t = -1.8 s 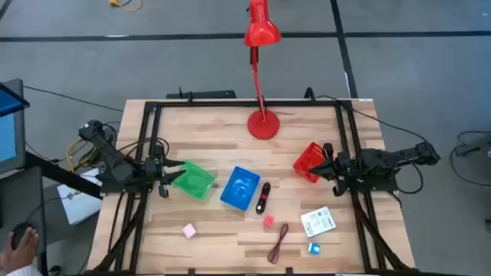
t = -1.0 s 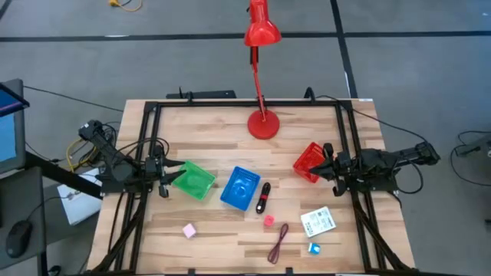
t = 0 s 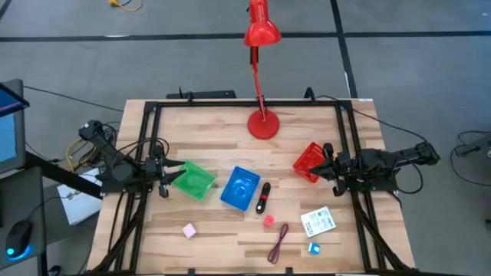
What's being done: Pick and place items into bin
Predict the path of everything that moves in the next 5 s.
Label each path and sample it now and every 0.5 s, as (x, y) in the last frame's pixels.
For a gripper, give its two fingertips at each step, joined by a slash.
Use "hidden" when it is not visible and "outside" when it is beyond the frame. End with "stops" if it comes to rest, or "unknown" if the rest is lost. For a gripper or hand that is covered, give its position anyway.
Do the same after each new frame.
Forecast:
robot's left gripper: (186, 164)/(187, 170) (185, 162)/(186, 168) (184, 172)/(183, 179) (195, 178)/(195, 188) (212, 204)/(210, 217) (203, 227)/(198, 238) (199, 228)/(195, 240) (198, 227)/(194, 239) (198, 223)/(193, 235) (196, 224)/(190, 238) (193, 226)/(183, 240)

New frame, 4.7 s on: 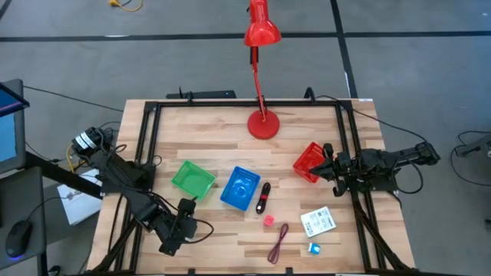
robot's left gripper: (196, 225)/(189, 242) (193, 227)/(182, 240) (194, 225)/(184, 237) (197, 224)/(186, 236) (199, 225)/(189, 236) (204, 228)/(198, 239) (202, 235)/(200, 240) (206, 228)/(203, 237) (199, 228)/(195, 238) (197, 228)/(193, 238) (190, 234)/(182, 242)

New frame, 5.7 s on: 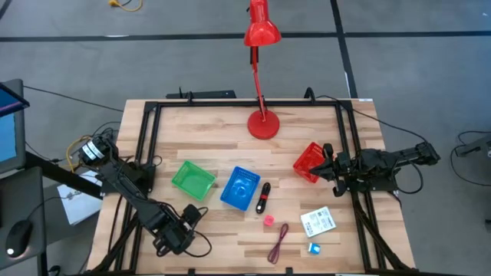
robot's left gripper: (192, 228)/(180, 239) (191, 226)/(179, 237) (190, 226)/(181, 234) (194, 224)/(185, 233) (197, 225)/(190, 234) (200, 223)/(195, 232) (192, 189)/(192, 198) (189, 173)/(194, 182) (187, 177)/(192, 184) stops

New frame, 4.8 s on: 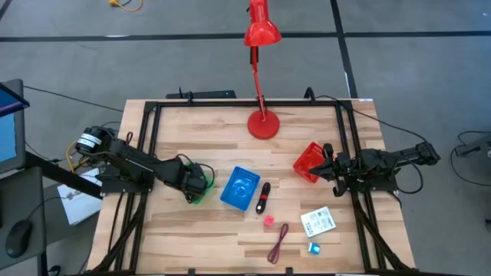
robot's left gripper: (187, 177)/(191, 185) (186, 176)/(192, 183) (185, 175)/(192, 185) (193, 174)/(199, 184) (239, 179)/(240, 191) (264, 198)/(262, 210) (266, 208)/(262, 221) (268, 212)/(264, 226) (278, 209)/(275, 223) (275, 212)/(271, 226) (273, 215)/(269, 227)
robot's right gripper: (309, 171)/(309, 171) (309, 171)/(309, 171) (310, 172)/(310, 172) (311, 166)/(311, 166) (309, 171)/(309, 171) (312, 174)/(309, 166) (301, 177)/(298, 165) (297, 172)/(295, 161) (294, 166)/(293, 155) stops

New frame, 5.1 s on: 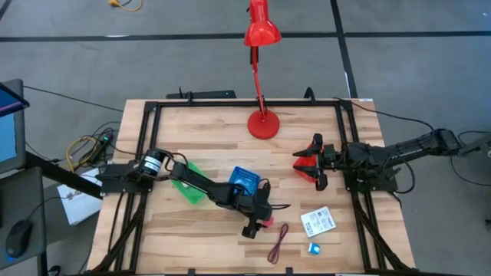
hot pink cube: (269, 221) hidden hidden hidden hidden hidden (190, 190) (195, 185) stops
robot's left gripper: (271, 216)/(268, 227) (276, 218)/(274, 225) (250, 198)/(250, 205) (220, 176)/(223, 184) (175, 182)/(180, 187) (191, 182)/(195, 187) (188, 188)/(192, 195) (186, 182)/(191, 191) (193, 162)/(198, 173) (193, 148)/(201, 158) (197, 145)/(205, 155)
robot's right gripper: (293, 166)/(293, 155) (293, 166)/(293, 155) (292, 169)/(292, 160) (291, 171)/(291, 162) (289, 172)/(290, 163) (289, 172)/(290, 163) (290, 172)/(290, 163) (290, 173)/(290, 163) (297, 193)/(293, 182) (314, 224)/(310, 215) (318, 246)/(320, 236)

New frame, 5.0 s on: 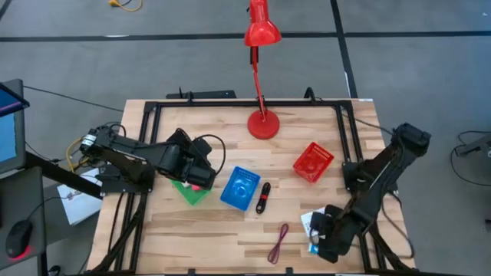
blue and white cube: (314, 248) (314, 248) hidden hidden hidden hidden (236, 183) (209, 178) (194, 188) (194, 193) (194, 199)
robot's left gripper: (197, 145)/(205, 155) (197, 142)/(205, 151) (197, 142)/(205, 151) (197, 142)/(205, 151) (197, 142)/(205, 152) (197, 142)/(205, 152) (189, 137)/(199, 146) (163, 113)/(174, 120) (169, 116)/(179, 124) (173, 122)/(183, 131) (174, 125)/(184, 134)
robot's right gripper: (318, 246)/(320, 236) (319, 253)/(321, 243) (317, 254)/(318, 243) (315, 253)/(315, 240) (312, 250)/(313, 242) (291, 234)/(289, 226) (239, 185)/(237, 177) (211, 181)/(209, 174) (196, 191)/(193, 184) (202, 199)/(198, 191) (197, 195)/(193, 184)

